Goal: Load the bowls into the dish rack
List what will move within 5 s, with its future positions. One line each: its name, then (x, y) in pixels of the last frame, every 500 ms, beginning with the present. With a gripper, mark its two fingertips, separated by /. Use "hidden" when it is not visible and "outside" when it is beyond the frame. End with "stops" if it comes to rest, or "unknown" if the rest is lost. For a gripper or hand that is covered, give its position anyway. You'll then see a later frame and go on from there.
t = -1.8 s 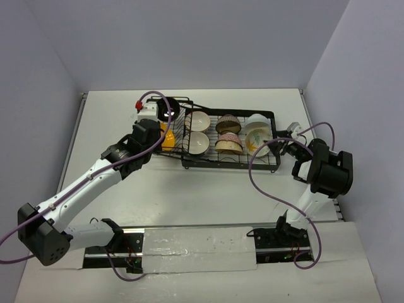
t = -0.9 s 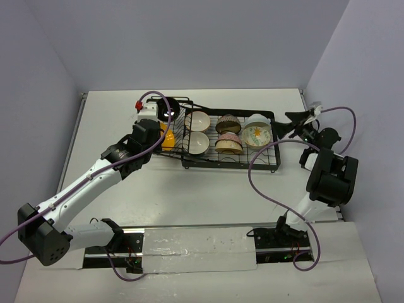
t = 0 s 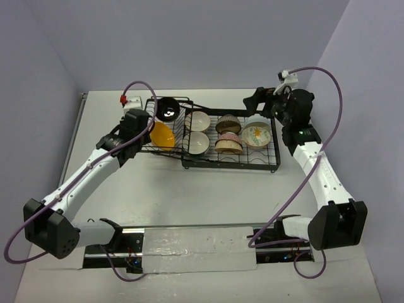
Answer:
black wire dish rack: (210, 134) (210, 134) (210, 134) (210, 134) (210, 134) (210, 134) (210, 134) (210, 135) (204, 136) (192, 140) (181, 143)
cream floral bowl: (257, 136) (257, 136) (257, 136) (257, 136) (257, 136) (257, 136) (257, 136) (256, 136) (252, 135) (240, 135) (229, 136)
black bowl: (167, 109) (167, 109) (167, 109) (167, 109) (167, 109) (167, 109) (167, 109) (166, 109) (160, 112) (145, 118) (134, 124)
orange bowl: (162, 136) (162, 136) (162, 136) (162, 136) (162, 136) (162, 136) (162, 136) (162, 137) (156, 139) (144, 147) (133, 154)
white bowl: (198, 122) (198, 122) (198, 122) (198, 122) (198, 122) (198, 122) (198, 122) (197, 122) (191, 123) (178, 128) (166, 131)
white bowl with dark outside: (196, 144) (196, 144) (196, 144) (196, 144) (196, 144) (196, 144) (196, 144) (195, 144) (190, 145) (179, 150) (169, 155)
brown patterned bowl: (228, 125) (228, 125) (228, 125) (228, 125) (228, 125) (228, 125) (228, 125) (227, 125) (222, 126) (209, 128) (198, 129)
pink patterned bowl: (229, 141) (229, 141) (229, 141) (229, 141) (229, 141) (229, 141) (229, 141) (228, 141) (223, 141) (212, 143) (202, 145)
tan bowl: (229, 148) (229, 148) (229, 148) (229, 148) (229, 148) (229, 148) (229, 148) (228, 148) (223, 148) (213, 150) (203, 153)
pale blue bowl: (257, 124) (257, 124) (257, 124) (257, 124) (257, 124) (257, 124) (257, 124) (256, 124) (251, 123) (238, 123) (227, 124)
robot's left gripper: (138, 134)/(145, 133) (139, 139)/(145, 138) (141, 150)/(147, 148) (141, 151)/(148, 150) (139, 150)/(145, 149) (133, 138)/(139, 136) (132, 139)/(139, 137) (132, 140)/(139, 138) (131, 141)/(139, 138) (128, 140)/(136, 138) (126, 140)/(134, 138)
robot's right gripper: (244, 99)/(264, 96) (248, 105)/(268, 105) (246, 108)/(266, 109) (244, 110)/(263, 111) (235, 109)/(253, 109) (200, 113)/(217, 111) (179, 128)/(196, 126) (173, 128)/(190, 125) (167, 132)/(184, 127) (154, 140)/(171, 134) (142, 144)/(158, 138)

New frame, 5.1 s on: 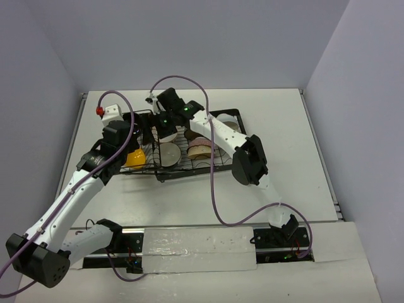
cream floral bowl: (227, 136) (225, 136) (225, 136) (225, 136) (225, 136) (225, 136) (225, 136) (226, 139) (229, 146) (229, 149) (228, 150)
robot's left gripper: (126, 140)/(134, 138) (126, 141)/(134, 138) (125, 140)/(133, 138) (127, 141)/(135, 138) (131, 140)/(138, 138) (132, 141)/(140, 139) (133, 142)/(141, 140) (133, 143)/(141, 140) (135, 143)/(143, 141) stops
robot's right gripper: (142, 144)/(158, 138) (146, 138)/(161, 129) (185, 115)/(206, 106) (227, 116)/(236, 115) (231, 141)/(234, 141) (232, 147)/(239, 146) (234, 141)/(240, 141) (235, 146)/(240, 146) (234, 152)/(240, 152) (237, 150)/(246, 150) (235, 145)/(244, 145)

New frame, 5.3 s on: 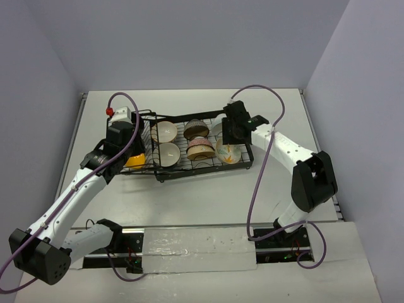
cream floral bowl: (228, 150) (228, 150) (228, 150) (228, 150) (228, 150) (229, 148) (233, 143) (234, 142) (231, 145) (231, 143) (232, 141)
robot's left gripper: (137, 144)/(144, 142) (137, 144)/(144, 142) (137, 144)/(145, 142) (138, 144)/(145, 142) (139, 144)/(146, 143) (139, 144)/(146, 143) (139, 144)/(146, 143) (142, 145)/(149, 144) (144, 146)/(151, 145) (146, 146)/(153, 145) (150, 148)/(157, 147)
robot's right gripper: (225, 142)/(234, 142) (215, 135)/(223, 135) (212, 138)/(219, 137) (213, 143)/(219, 143) (215, 145)/(218, 145) (217, 144)/(218, 144) (229, 141)/(229, 141) (230, 128)/(231, 128) (236, 138)/(236, 138) (234, 136)/(234, 136) (230, 139)/(230, 139)

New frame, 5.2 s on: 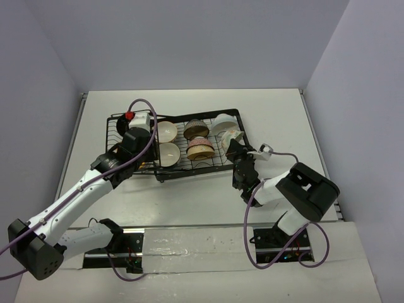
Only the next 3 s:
robot's right gripper: (234, 139)/(234, 139) (233, 137)/(233, 137) (228, 137)/(229, 137) (227, 141)/(227, 141) (226, 142)/(232, 148) (226, 141)/(232, 148) (220, 137)/(234, 142)

